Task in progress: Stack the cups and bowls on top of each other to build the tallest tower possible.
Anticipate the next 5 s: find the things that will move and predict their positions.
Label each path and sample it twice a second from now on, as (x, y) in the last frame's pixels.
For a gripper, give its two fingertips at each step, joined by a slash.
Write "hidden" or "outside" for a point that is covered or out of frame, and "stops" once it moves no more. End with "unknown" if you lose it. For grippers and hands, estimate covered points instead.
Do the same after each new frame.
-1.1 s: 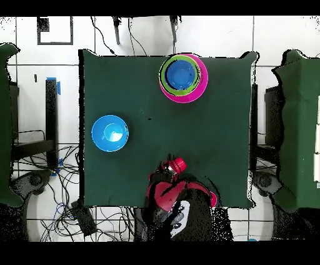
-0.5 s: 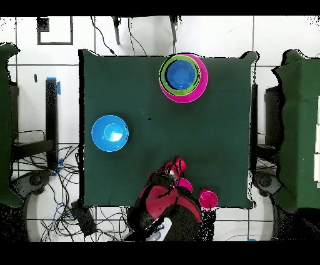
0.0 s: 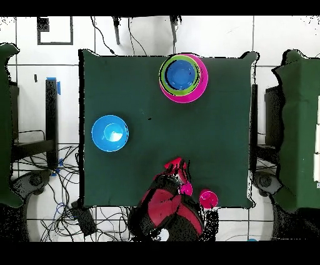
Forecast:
gripper: (174, 164)/(182, 161) (175, 164)/(183, 162) (173, 164)/(181, 161) (173, 168)/(181, 165) (174, 171)/(182, 169) (173, 170)/(181, 167) (168, 168)/(175, 165) (166, 167)/(174, 165) (167, 168)/(174, 165) (167, 167)/(174, 165) (167, 170)/(174, 167)

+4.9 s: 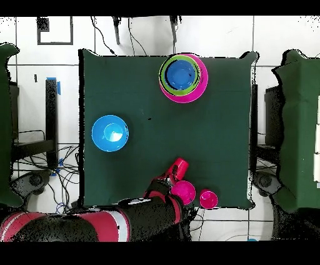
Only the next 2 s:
gripper: (167, 170)/(174, 167) (168, 174)/(175, 171) (167, 173)/(174, 171) (166, 176)/(173, 173) (164, 179)/(170, 175)

